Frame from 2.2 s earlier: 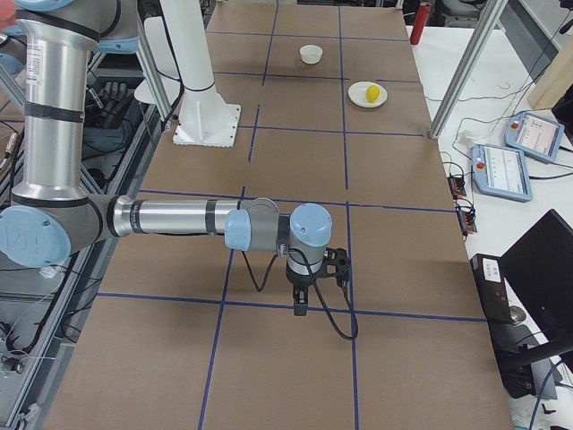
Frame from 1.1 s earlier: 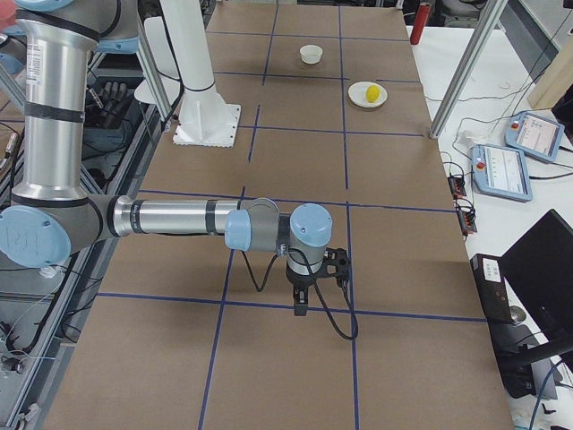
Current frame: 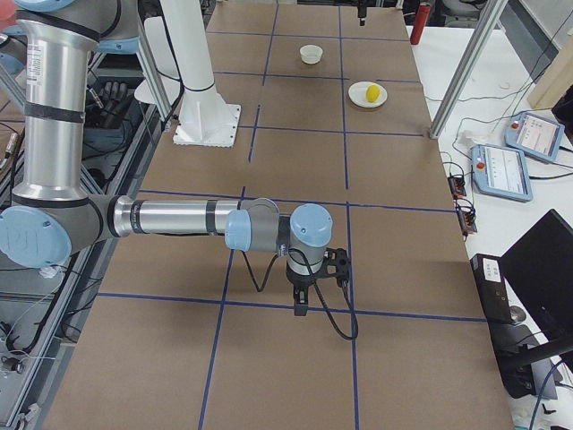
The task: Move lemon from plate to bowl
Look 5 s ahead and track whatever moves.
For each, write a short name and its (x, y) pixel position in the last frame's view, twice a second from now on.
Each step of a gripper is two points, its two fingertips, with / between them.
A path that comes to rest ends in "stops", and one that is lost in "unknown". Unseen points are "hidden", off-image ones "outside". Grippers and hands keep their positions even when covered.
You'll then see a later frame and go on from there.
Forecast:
yellow lemon: (372, 93) (372, 93) (372, 93) (372, 93) (372, 93) (372, 93) (372, 93) (371, 93) (370, 85) (368, 63) (362, 42)
robot's left gripper: (360, 23)/(362, 31) (375, 45)/(380, 53) (380, 64)/(389, 72) (372, 73)/(387, 79) (367, 79)/(383, 85) (365, 85)/(382, 90) (367, 90)/(384, 95) (363, 95)/(380, 101) (363, 97)/(375, 101) (370, 75)/(381, 79) (359, 45)/(365, 50)

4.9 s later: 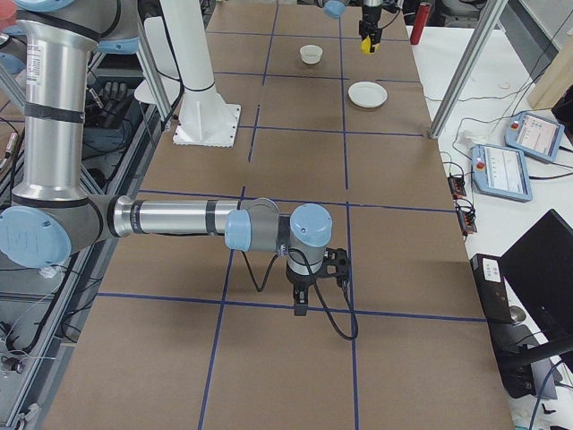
yellow lemon: (367, 45) (342, 27) (324, 19) (320, 30) (317, 38) (314, 44) (311, 49) stops
robot's left gripper: (363, 50)/(370, 55) (339, 24)/(339, 31) (322, 23)/(321, 30) (320, 35)/(319, 42) (314, 44)/(313, 50) (310, 48)/(309, 55) (308, 46)/(306, 53) (322, 22)/(318, 30) outside/(318, 5) outside outside

